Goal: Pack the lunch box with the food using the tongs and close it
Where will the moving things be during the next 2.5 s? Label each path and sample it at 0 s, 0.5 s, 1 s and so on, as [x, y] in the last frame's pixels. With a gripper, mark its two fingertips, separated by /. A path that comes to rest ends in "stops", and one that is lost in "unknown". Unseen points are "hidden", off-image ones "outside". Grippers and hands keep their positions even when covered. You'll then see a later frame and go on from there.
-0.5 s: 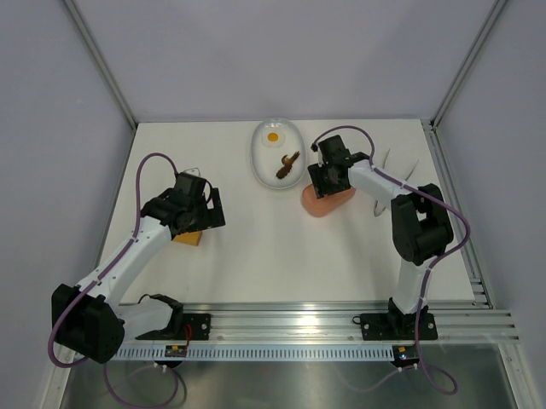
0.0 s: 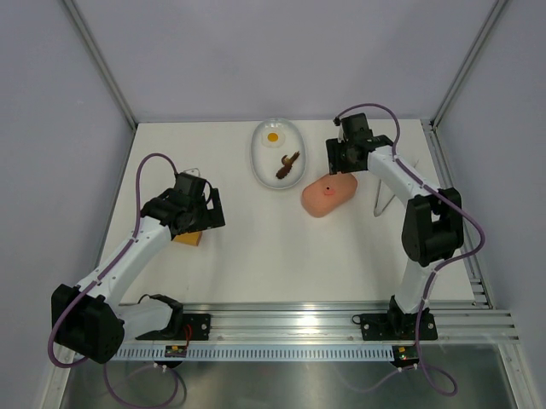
right gripper: [333, 174]/[345, 172] [328, 186]/[342, 184] [327, 176]/[341, 174] [322, 188]/[336, 186] [342, 201]/[356, 202] [362, 214]/[375, 217]

